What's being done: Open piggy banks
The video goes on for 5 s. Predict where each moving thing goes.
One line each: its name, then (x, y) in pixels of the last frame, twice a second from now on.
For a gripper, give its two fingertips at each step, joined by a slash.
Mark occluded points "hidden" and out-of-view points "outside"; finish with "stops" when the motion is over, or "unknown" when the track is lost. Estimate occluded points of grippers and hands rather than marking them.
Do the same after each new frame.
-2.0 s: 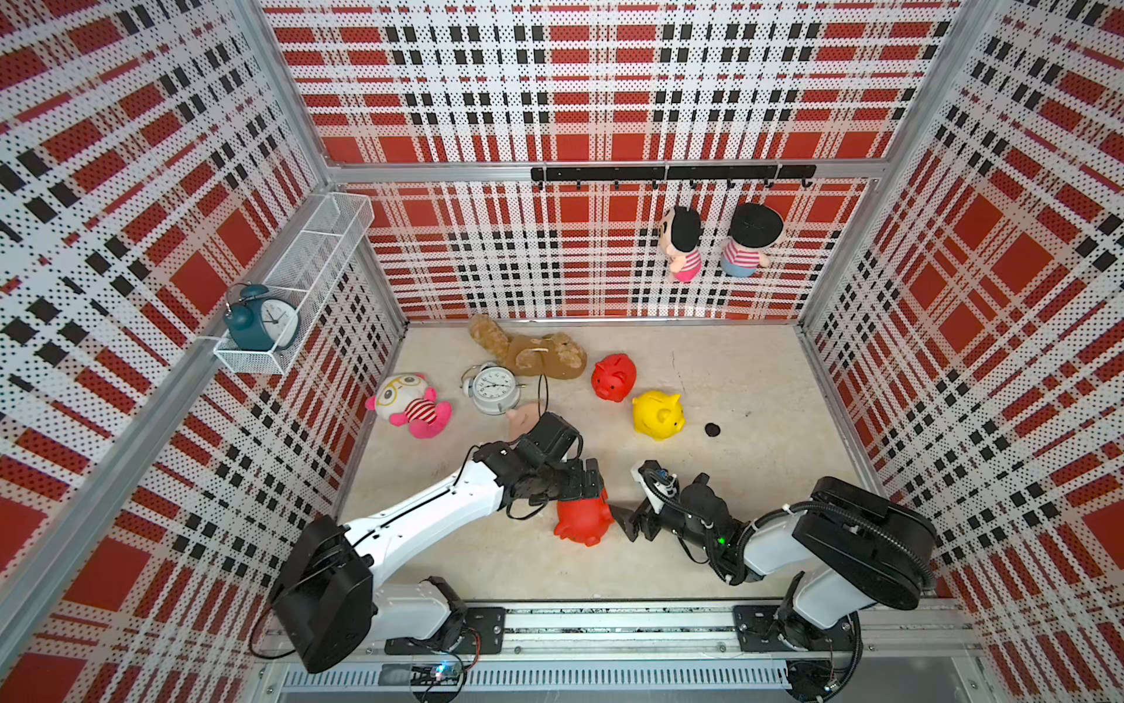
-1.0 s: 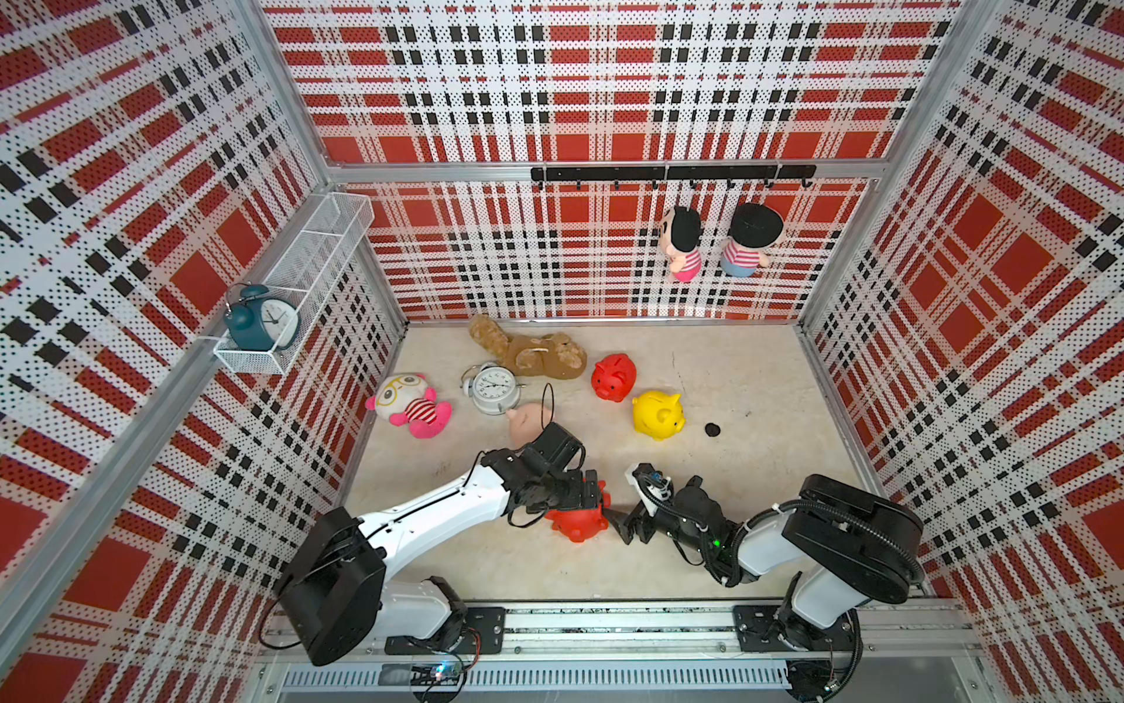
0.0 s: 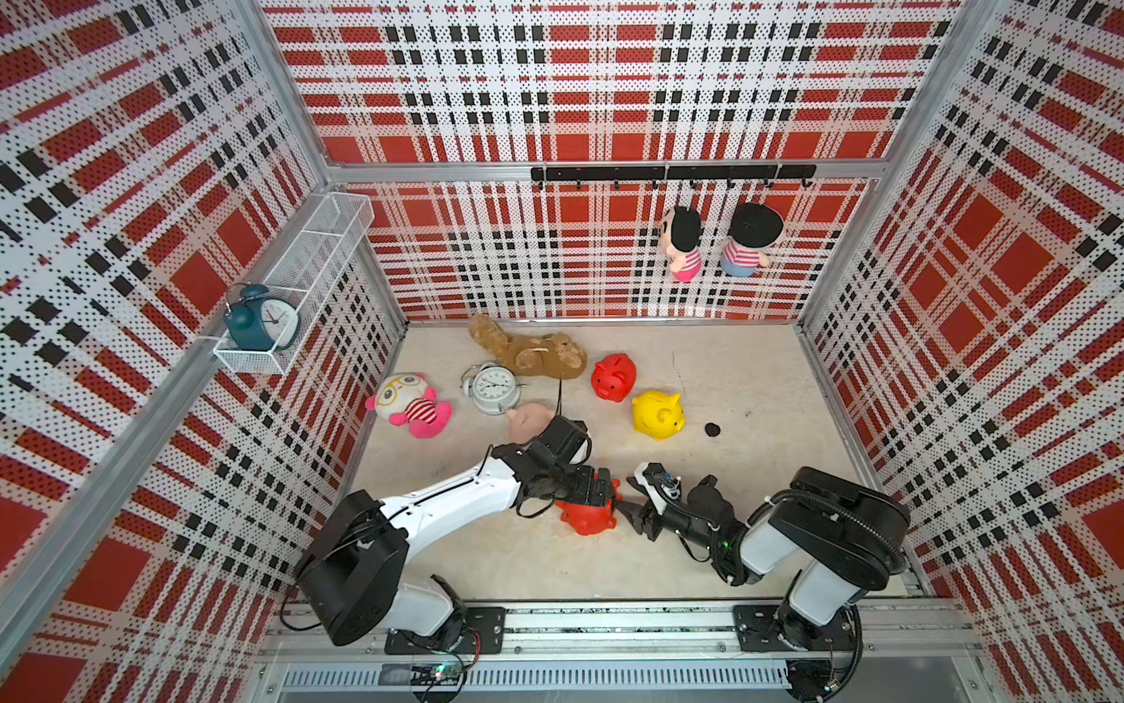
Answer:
red piggy bank: (588, 504) (584, 502) (583, 501) (582, 498) (578, 496) (578, 492) (529, 494) (523, 494) (543, 476) stops
black round plug: (615, 497) (611, 495) (609, 494) (608, 494) (604, 490) (627, 487) (646, 462) (683, 452) (718, 459) stops
left gripper: (604, 510)/(608, 482) (600, 507)/(605, 480) (598, 506)/(603, 479) (596, 504)/(601, 477) (592, 499)/(597, 473) (590, 496)/(594, 469) (532, 483)/(525, 464) (516, 467)/(504, 448) (509, 432)/(497, 413) (536, 434)/(525, 406) (604, 474)/(601, 438)
right gripper: (615, 497)/(618, 506) (611, 490)/(613, 502) (609, 490)/(610, 500) (608, 492)/(608, 499) (604, 489)/(604, 496) (627, 483)/(625, 492) (650, 459)/(645, 467) (687, 448)/(681, 457) (718, 453)/(715, 464) (723, 449)/(719, 461) (707, 409)/(706, 424)

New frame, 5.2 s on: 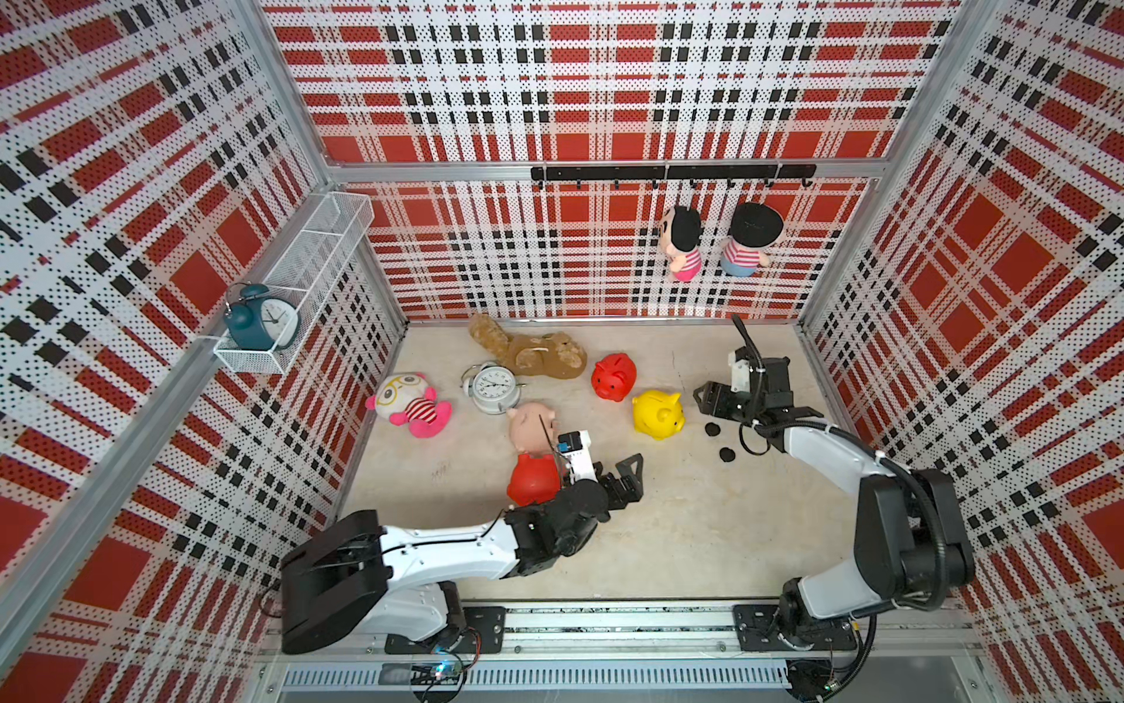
yellow piggy bank: (659, 415) (659, 415) (648, 427) (634, 446) (630, 453) (632, 451) (627, 448) (622, 448) stops
left gripper: (638, 496)/(639, 457) (630, 496)/(627, 467) (606, 479)/(602, 451) (606, 467)/(602, 438) (626, 463)/(618, 433) (641, 463)/(631, 433) (619, 461)/(612, 432) (609, 461)/(601, 433) (621, 451)/(615, 423) (631, 441)/(628, 415) (635, 447)/(634, 421)
right gripper: (697, 388)/(699, 404) (667, 371)/(678, 390) (646, 400)/(660, 422) (636, 430)/(652, 452) (644, 444)/(658, 467) (660, 451)/(669, 475) (656, 446)/(667, 471) (650, 441)/(662, 468) (644, 442)/(657, 469) (640, 450)/(655, 477) (641, 451)/(656, 479)

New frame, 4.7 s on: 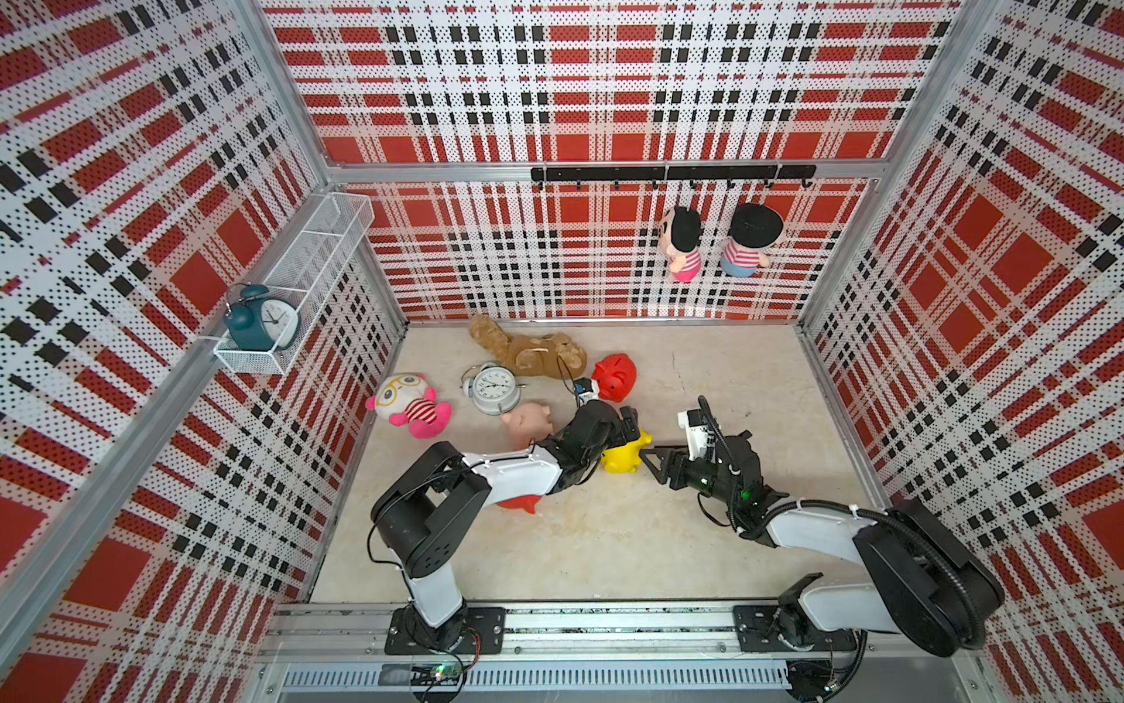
yellow piggy bank: (622, 448) (614, 458) (607, 463) (604, 463) (602, 466) (595, 469) stops
left gripper: (636, 439)/(632, 413) (635, 453)/(636, 426) (632, 460)/(636, 433) (626, 462)/(631, 434) (620, 471)/(627, 443) (613, 472)/(620, 444) (606, 467)/(614, 439) (598, 462)/(607, 435) (599, 458)/(608, 433) (601, 461)/(611, 436) (605, 467)/(614, 441)
right gripper: (641, 450)/(657, 478) (641, 452)/(656, 479) (639, 453)/(654, 480) (635, 454)/(651, 480) (634, 452)/(648, 478) (635, 453)/(651, 480) (613, 475)/(632, 498) (608, 467)/(626, 490) stops

